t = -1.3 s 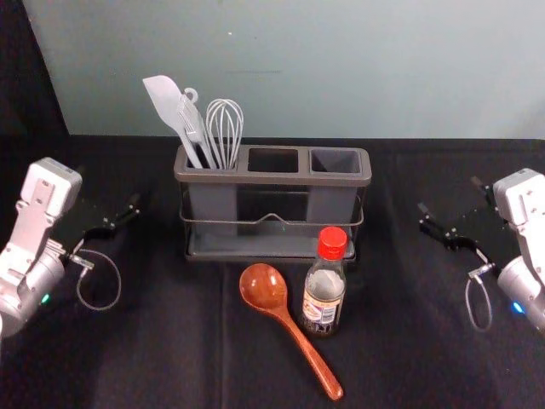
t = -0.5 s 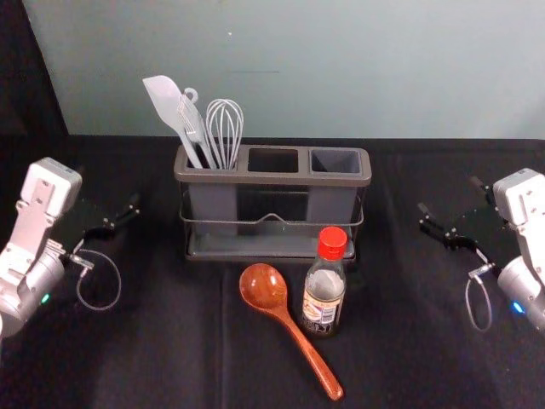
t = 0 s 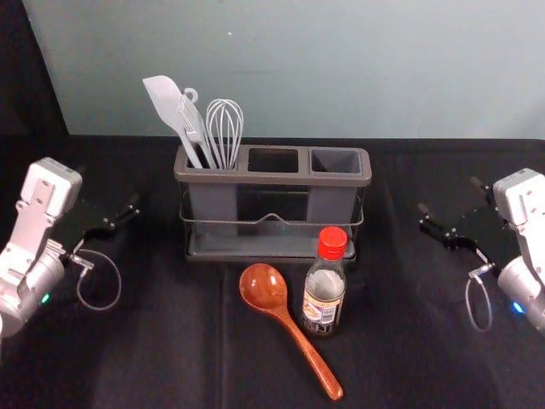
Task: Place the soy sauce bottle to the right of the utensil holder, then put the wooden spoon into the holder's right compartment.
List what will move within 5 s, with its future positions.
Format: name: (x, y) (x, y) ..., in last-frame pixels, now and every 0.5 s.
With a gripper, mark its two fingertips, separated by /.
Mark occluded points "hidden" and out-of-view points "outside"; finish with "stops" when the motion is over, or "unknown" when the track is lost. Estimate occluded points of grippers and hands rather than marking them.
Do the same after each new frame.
robot's right gripper: (426, 209)/(475, 183) (426, 209)/(475, 183) (430, 217)/(480, 188) (422, 248)/(473, 213) (404, 272)/(458, 231) (359, 282)/(410, 242) (329, 265)/(381, 228) (307, 252)/(358, 217) (300, 253)/(351, 218) (299, 252)/(344, 221) (315, 241)/(337, 226)

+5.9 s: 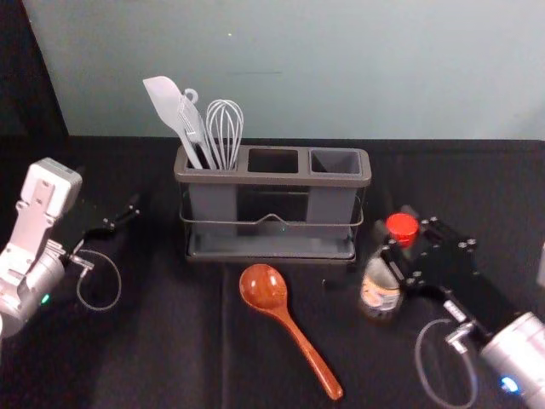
soy sauce bottle with red cap: (387, 268) (422, 245) (407, 219) (395, 207) (390, 205) stops
robot's right gripper: (382, 227)/(403, 214) (422, 201)/(442, 190) (407, 176)/(426, 166) (395, 165)/(413, 155) (388, 165)/(406, 155) (387, 164)/(414, 150) (386, 156)/(438, 128) (347, 187)/(400, 151) (276, 257)/(326, 220) (260, 283)/(308, 246) (261, 281)/(309, 244)

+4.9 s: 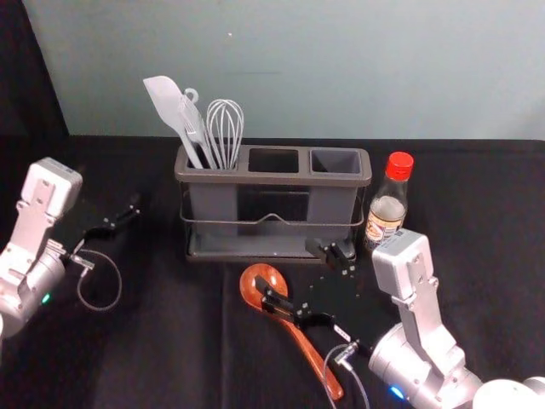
robot's right gripper: (261, 281)/(309, 244) (262, 281)/(310, 243) (262, 280)/(310, 243) (262, 280)/(310, 243) (262, 280)/(310, 243) (268, 289)/(316, 254) (267, 305)/(313, 270) (251, 301)/(297, 270) (250, 303)/(295, 273) (244, 299)/(289, 271) (240, 300)/(284, 271)

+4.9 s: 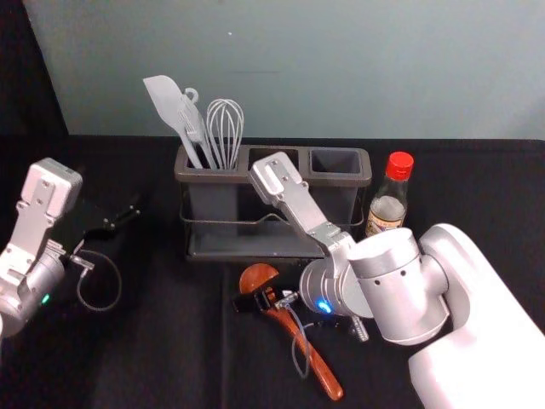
wooden spoon: (288, 324) (288, 324) (286, 323) (289, 319) (299, 304) (324, 276) (370, 249) (381, 246) (372, 204) (359, 151) (346, 99)
robot's right gripper: (240, 299)/(285, 271) (239, 302)/(283, 273) (241, 301)/(279, 277) (244, 295)/(282, 270) (246, 272)/(288, 245) (275, 246)/(320, 210) (330, 216)/(382, 180) (338, 215)/(391, 181) (338, 214)/(391, 180) (327, 148)/(378, 115) (305, 73)/(357, 38)

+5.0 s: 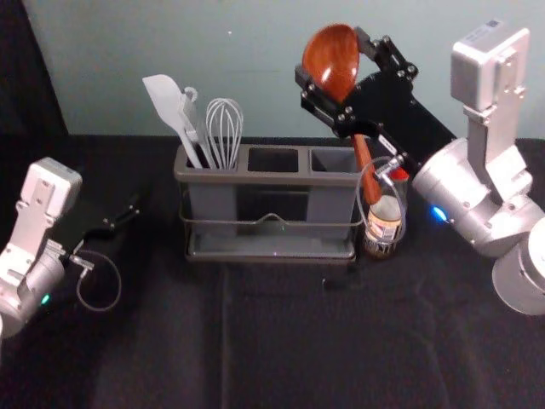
wooden spoon: (346, 99) (341, 68) (339, 93) (336, 124) (333, 142) (329, 147) (326, 153) (324, 160) (322, 160) stops
robot's right gripper: (305, 73)/(357, 38) (309, 36)/(362, 9) (317, 39)/(370, 17) (310, 86)/(358, 65) (311, 104)/(358, 85) (307, 107)/(354, 87) (304, 108)/(359, 86) (306, 108)/(363, 85) (300, 91)/(363, 60) (333, 41)/(406, 1) (411, 38)/outside

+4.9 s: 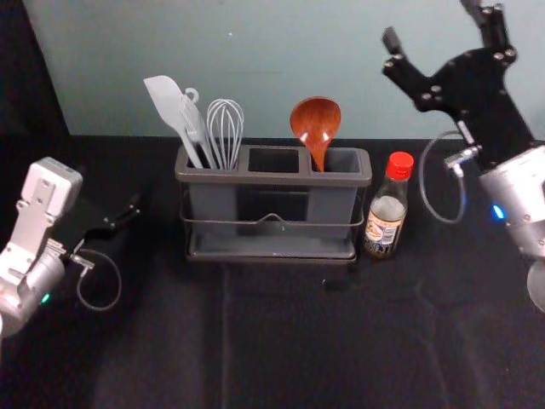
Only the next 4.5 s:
robot's right gripper: (394, 35)/outside (456, 66)/(531, 35) (460, 139)/(521, 116) (441, 164)/(496, 142) (430, 168)/(482, 151) (431, 174)/(485, 158) stops

